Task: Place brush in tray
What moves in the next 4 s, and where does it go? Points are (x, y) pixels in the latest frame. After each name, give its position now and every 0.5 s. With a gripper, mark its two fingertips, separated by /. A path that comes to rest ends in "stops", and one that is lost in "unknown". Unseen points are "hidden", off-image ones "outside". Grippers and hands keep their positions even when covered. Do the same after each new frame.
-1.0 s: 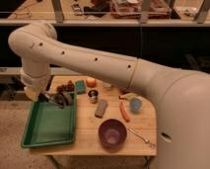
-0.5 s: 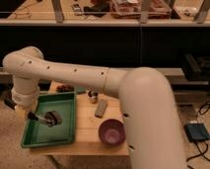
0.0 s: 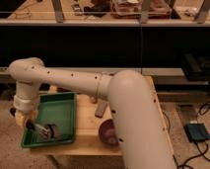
black-handled dish brush: (37, 127) (47, 129) (46, 131) (45, 133) (47, 131) (49, 126) (51, 123) (54, 122) (57, 122)
robot's right gripper: (27, 128)/(26, 128) (38, 128)/(37, 129) (38, 129)/(36, 130) (38, 129)/(36, 129) (39, 125)/(37, 126) (43, 122)/(41, 122) (46, 118)/(41, 119) (53, 116)/(36, 116) (57, 115)/(37, 115)

